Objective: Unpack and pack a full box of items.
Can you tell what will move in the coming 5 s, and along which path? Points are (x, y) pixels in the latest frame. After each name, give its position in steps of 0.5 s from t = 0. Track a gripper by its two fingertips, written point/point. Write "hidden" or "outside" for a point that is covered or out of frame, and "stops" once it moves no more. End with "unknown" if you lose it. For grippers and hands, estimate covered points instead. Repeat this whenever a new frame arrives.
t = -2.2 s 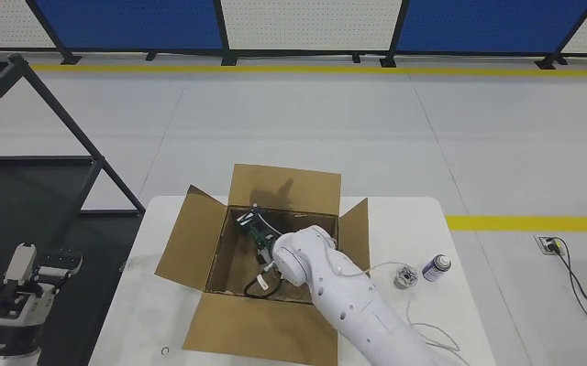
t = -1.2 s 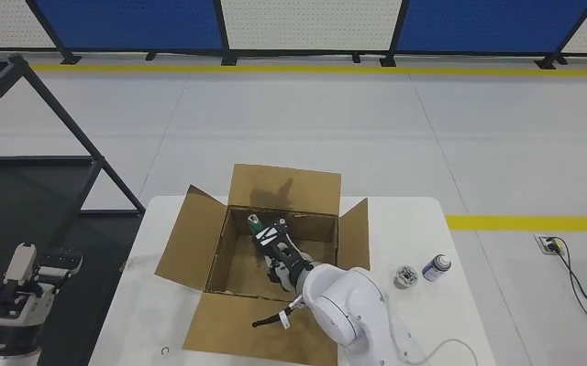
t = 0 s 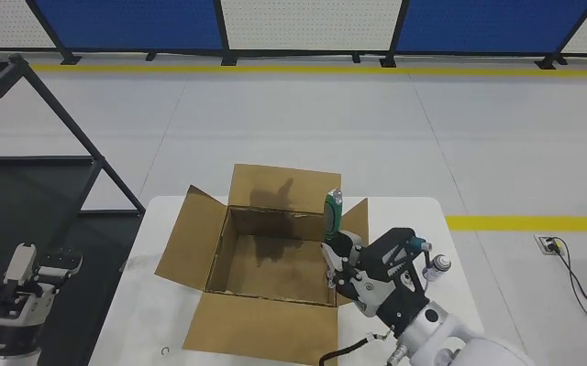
green-handled ratchet wrench: (332, 238) (362, 231) (472, 272) (481, 315) (459, 328) (435, 333) (430, 326) stops
robot's right gripper: (325, 242)/(329, 239) (355, 236)/(359, 234) (463, 272)/(467, 272) (474, 315)/(478, 316) (452, 337)/(456, 338) (432, 330)/(437, 331) (429, 325)/(433, 326) (425, 324)/(429, 324) (426, 326)/(431, 327) (417, 323)/(441, 328) (408, 316)/(464, 328)

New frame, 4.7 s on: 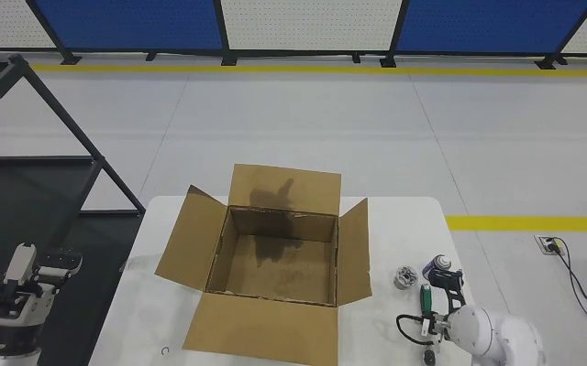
robot's left gripper: (67, 250)/(24, 247) (67, 250)/(24, 247) (67, 250)/(24, 247) (74, 255)/(31, 254) (69, 264)/(9, 275) (70, 269)/(1, 286) (71, 268)/outside (68, 266)/outside stops
robot's right gripper: (414, 319)/(451, 328) (404, 312)/(461, 322) (403, 313)/(460, 322) (390, 302)/(444, 303) (390, 291)/(428, 268) (389, 304)/(420, 270) (387, 299)/(427, 273) (407, 312)/(467, 310) (413, 318)/(474, 317) (405, 325)/(463, 323) (415, 322)/(442, 321)

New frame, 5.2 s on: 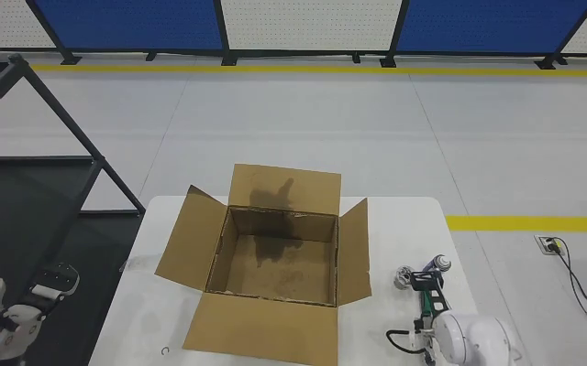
green-handled ratchet wrench: (428, 324) (428, 324) (438, 316) (449, 303) (437, 283) (409, 259) (337, 223) (305, 218) (280, 229) (273, 240) (273, 242)
robot's left gripper: (68, 266)/outside (68, 266)/outside (68, 266)/outside (68, 266)/outside (68, 266)/outside (67, 268)/outside (50, 283)/outside stops
robot's right gripper: (415, 322)/(441, 321) (417, 322)/(438, 322) (428, 319)/(432, 320) (444, 292)/(448, 292) (435, 284)/(439, 283) (409, 251)/(414, 249) (323, 224)/(327, 220) (315, 221)/(319, 217) (279, 224)/(282, 220) (269, 242)/(272, 239) (269, 242)/(272, 239)

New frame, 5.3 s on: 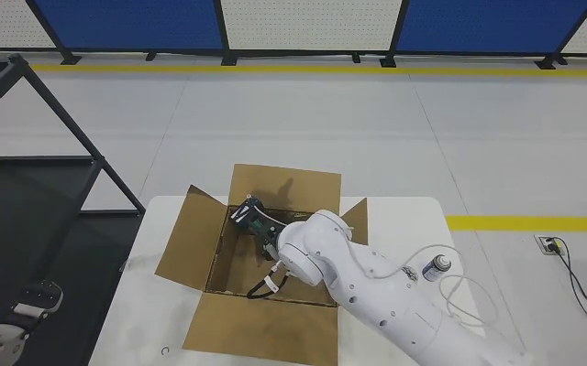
green-handled ratchet wrench: (273, 243) (275, 249) (277, 255) (281, 259) (286, 261) (288, 263) stops
robot's right gripper: (269, 242)/(272, 239) (269, 242)/(272, 239) (269, 250)/(271, 247) (282, 260)/(284, 257) (281, 260)/(283, 257) (285, 258)/(287, 256) (288, 265)/(291, 263) (281, 272)/(294, 257) (272, 260)/(290, 239) (257, 258)/(288, 219) (250, 258)/(277, 214)

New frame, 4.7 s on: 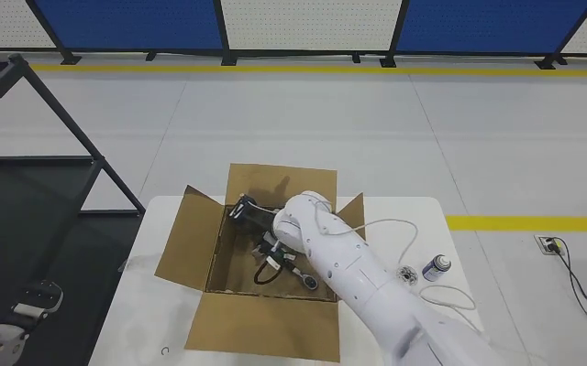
round metal gear part: (405, 277) hidden hidden hidden (405, 277) (405, 277) (405, 277) (405, 277) (405, 276) (403, 273) (411, 240)
robot's right gripper: (253, 256)/(282, 215) (252, 260)/(279, 215) (253, 264)/(281, 217) (268, 246)/(297, 188) (357, 268)/(399, 214) (375, 282)/(418, 238) (394, 293)/(438, 255) (390, 297)/(429, 267) (388, 291)/(426, 266) (395, 281)/(409, 272) (405, 244)/(422, 231)

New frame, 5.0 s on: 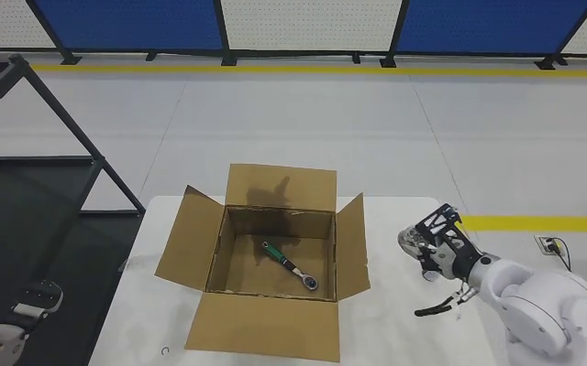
round metal gear part: (411, 240) (346, 226) (299, 245) (297, 245) (295, 244) (293, 246) (294, 246) (295, 243) stops
robot's right gripper: (405, 244)/(422, 231) (342, 236)/(357, 216) (295, 251)/(307, 232) (291, 246)/(303, 230) (290, 250)/(303, 235) (287, 251)/(300, 239) (290, 250)/(303, 238) (276, 254)/(311, 225) (266, 243)/(303, 209) (307, 241)/(358, 204) (394, 262)/(458, 248)

